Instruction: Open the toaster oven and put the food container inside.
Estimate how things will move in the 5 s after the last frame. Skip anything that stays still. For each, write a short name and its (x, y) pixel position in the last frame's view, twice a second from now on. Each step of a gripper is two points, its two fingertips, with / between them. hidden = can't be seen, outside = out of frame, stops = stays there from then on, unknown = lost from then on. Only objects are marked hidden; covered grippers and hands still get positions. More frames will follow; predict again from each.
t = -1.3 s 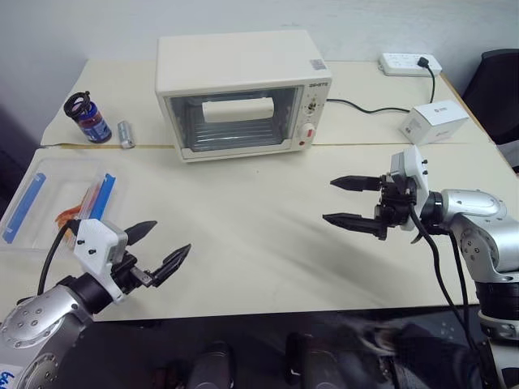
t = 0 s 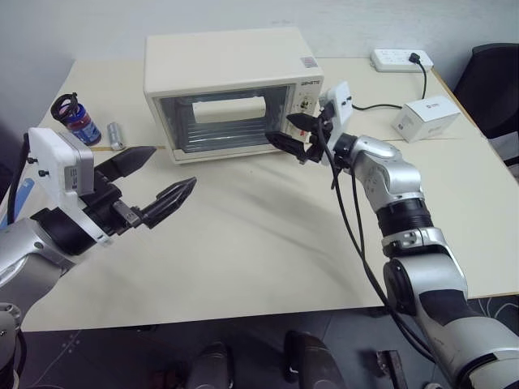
glass toaster oven door with cream handle: (227, 121) (226, 129) (229, 145) (233, 158) (238, 172) (242, 182) (244, 182) (243, 182) (241, 182) (244, 182) (245, 182)
clear plastic food container with blue clips: (48, 208) (44, 210) (43, 211) (48, 209) (52, 207) (56, 206) (58, 204) (58, 204) (54, 205) (69, 186) (230, 174)
orange chicken wing: hidden hidden (56, 224) (60, 223) (64, 221) (67, 220) (69, 218) (69, 218) (68, 206) (63, 194) (214, 180)
left gripper: (157, 148)/(196, 178) (139, 116)/(176, 140) (142, 83)/(165, 99) (162, 123)/(179, 136) (183, 164)/(193, 172) (174, 189)/(186, 193) (54, 198)/(75, 201) (21, 224)/(34, 227) (37, 233)/(45, 234) (37, 219)/(43, 222) (178, 166)/(179, 170)
right gripper: (286, 116)/(265, 134) (269, 124)/(248, 148) (259, 146)/(240, 175) (277, 148)/(262, 181) (295, 151)/(284, 187) (304, 154)/(299, 193) (282, 155)/(287, 195) (277, 155)/(281, 194) (284, 159)/(285, 197) (305, 169)/(305, 206) (322, 174)/(315, 209)

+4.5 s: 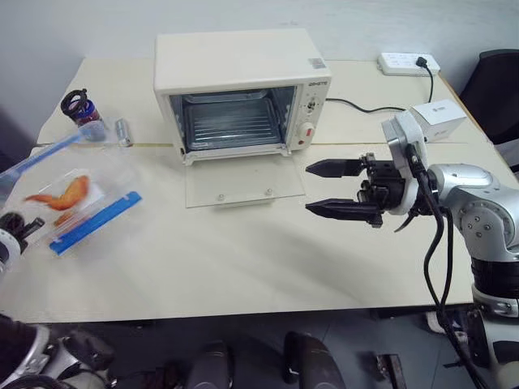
glass toaster oven door with cream handle: (244, 182) (245, 182) (245, 183) (243, 184) (240, 184) (242, 183) (243, 183) (244, 183) (242, 183) (238, 183) (233, 157)
clear plastic food container with blue clips: (69, 186) (230, 174) (238, 173) (240, 172) (238, 169) (235, 153) (235, 143) (235, 132) (232, 123) (226, 120) (226, 120)
orange chicken wing: (63, 194) (214, 180) (222, 178) (225, 178) (222, 176) (219, 164) (221, 153) (223, 141) (221, 129) (216, 121) (215, 122)
left gripper: (37, 219)/(43, 222) (178, 166)/(179, 170) (188, 141)/(190, 145) (184, 146)/(187, 151) (202, 184)/(204, 188) (221, 188)/(222, 191) (218, 176)/(219, 179) (215, 163)/(216, 167) (209, 149)/(210, 153) (173, 145)/(185, 163) (121, 151)/(150, 189)
right gripper: (305, 169)/(305, 206) (322, 174)/(315, 209) (330, 178)/(321, 212) (321, 196)/(314, 222) (287, 200)/(286, 212) (266, 186)/(266, 189) (270, 194)/(270, 198) (275, 203)/(275, 206) (282, 210)/(282, 213) (288, 209)/(288, 212) (290, 170)/(290, 173)

